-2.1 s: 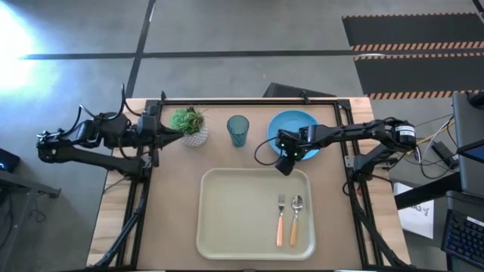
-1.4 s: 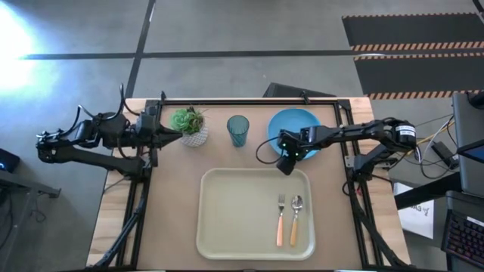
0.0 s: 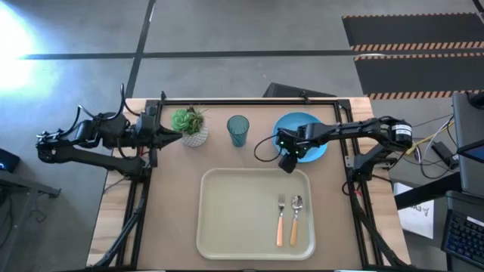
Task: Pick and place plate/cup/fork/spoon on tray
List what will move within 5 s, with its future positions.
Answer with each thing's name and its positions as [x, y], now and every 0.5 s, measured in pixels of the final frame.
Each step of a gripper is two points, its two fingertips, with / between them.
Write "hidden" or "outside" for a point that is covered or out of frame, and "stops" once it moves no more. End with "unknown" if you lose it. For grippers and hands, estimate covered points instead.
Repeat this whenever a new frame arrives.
blue plate: [300, 137] [299, 136] [301, 138] [297, 137] [290, 135] [283, 140] [276, 163] [251, 184] [240, 211] [241, 223] [244, 224]
robot's left gripper: [182, 135]/[182, 135] [182, 135]/[182, 135] [182, 136]/[182, 136] [182, 137]/[182, 137] [180, 136]/[180, 136] [177, 135]/[177, 135] [171, 134]/[171, 134] [173, 136]/[173, 136] [173, 136]/[173, 136] [174, 140]/[174, 140] [174, 142]/[174, 142]
robot's right gripper: [286, 160]/[290, 154] [284, 165]/[288, 159] [281, 159]/[283, 155] [282, 157]/[283, 155] [277, 154]/[277, 154] [271, 155]/[271, 155] [267, 182]/[267, 182] [238, 205]/[238, 205] [228, 236]/[228, 236] [231, 257]/[231, 256] [230, 252]/[230, 252]

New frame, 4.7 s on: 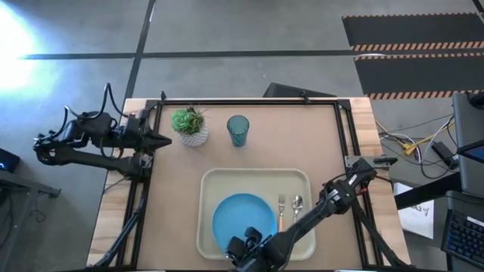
robot's left gripper: [174, 142]/[174, 142] [174, 142]/[174, 142] [174, 142]/[174, 142] [174, 142]/[174, 142] [174, 142]/[174, 142] [174, 142]/[174, 142] [191, 148]/[191, 149] [204, 140]/[204, 146] [217, 141]/[217, 147] [231, 135]/[231, 141] [239, 129]/[239, 135]
robot's right gripper: [232, 256]/[232, 256] [230, 251]/[230, 251] [231, 252]/[231, 252] [228, 252]/[228, 252] [226, 255]/[227, 253] [226, 258]/[228, 254] [236, 213]/[239, 207] [267, 180]/[271, 175] [254, 165]/[258, 159] [284, 120]/[288, 114] [296, 121]/[300, 114]

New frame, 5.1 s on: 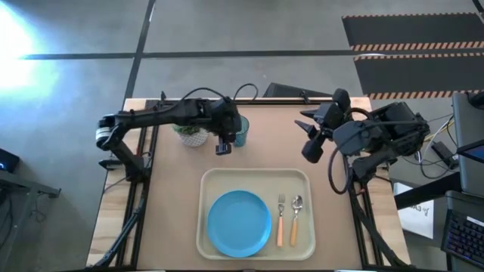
teal translucent cup: [238, 131] [238, 130] [238, 129] [238, 128] [247, 145] [258, 166] [265, 174] hidden hidden [221, 178] [223, 178]
robot's left gripper: [238, 131]/[238, 136] [237, 127]/[238, 132] [237, 128]/[237, 133] [238, 130]/[238, 130] [244, 146]/[244, 147] [251, 179]/[251, 179] [266, 182]/[266, 182] [258, 175]/[258, 175] [238, 176]/[238, 176] [227, 178]/[227, 178] [224, 184]/[224, 184]

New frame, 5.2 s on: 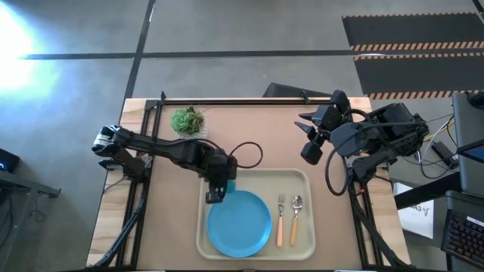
robot's left gripper: [226, 184]/[226, 184] [242, 180]/[242, 180] [226, 178]/[226, 178] [218, 182]/[218, 182] [219, 185]/[219, 185] [220, 186]/[220, 186] [220, 182]/[220, 182] [220, 182]/[220, 182] [219, 185]/[219, 187] [220, 184]/[220, 186] [219, 171]/[219, 174]

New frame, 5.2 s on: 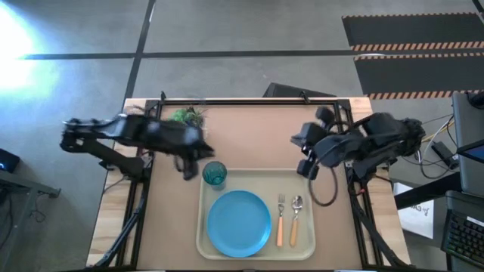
blue plate: [239, 224] [239, 224] [239, 224] [239, 224] [240, 222] [242, 218] [243, 215] stops
beige tray: [256, 214] [256, 214] [256, 214] [256, 214] [257, 212] [258, 208] [260, 205] stops
fork with peach handle: [281, 220] [281, 220] [281, 220] [281, 220] [281, 217] [283, 213] [284, 208] stops
spoon with orange handle: [296, 221] [296, 221] [296, 221] [296, 221] [296, 218] [297, 212] [298, 207] stops
robot's left gripper: [214, 153]/[214, 156] [189, 125]/[190, 128] [187, 126]/[188, 129] [182, 124]/[182, 127] [185, 126]/[185, 129] [185, 126]/[186, 129] [184, 129]/[185, 132] [191, 175]/[191, 175] [205, 186]/[205, 186] [202, 196]/[202, 196] [203, 197]/[203, 197]
robot's right gripper: [290, 140]/[291, 139] [291, 164]/[291, 164] [273, 175]/[273, 175] [279, 181]/[279, 181] [279, 167]/[279, 167] [279, 160]/[279, 160] [271, 154]/[271, 154] [271, 137]/[271, 137] [280, 132]/[280, 132] stops

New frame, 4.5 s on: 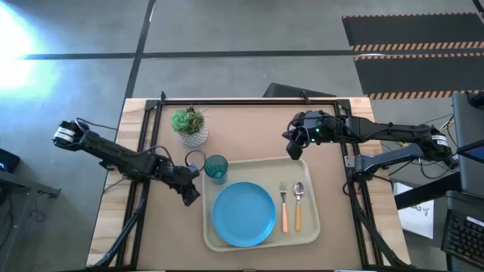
robot's left gripper: [202, 196]/[202, 196] [203, 197]/[203, 197] [209, 201]/[209, 201] [206, 201]/[208, 203] [203, 201]/[205, 204] [207, 198]/[209, 201] [207, 200]/[209, 202] [202, 201]/[202, 201] [194, 157]/[194, 157] [187, 148]/[187, 148] [187, 148]/[187, 148]
robot's right gripper: [282, 134]/[282, 134] [282, 134]/[282, 134] [282, 134]/[282, 134] [282, 134]/[283, 134] [283, 134]/[283, 134] [282, 134]/[282, 134] [286, 137]/[286, 136] [306, 148]/[306, 148] [319, 165]/[319, 165] [320, 194]/[320, 194] [317, 204]/[317, 204]

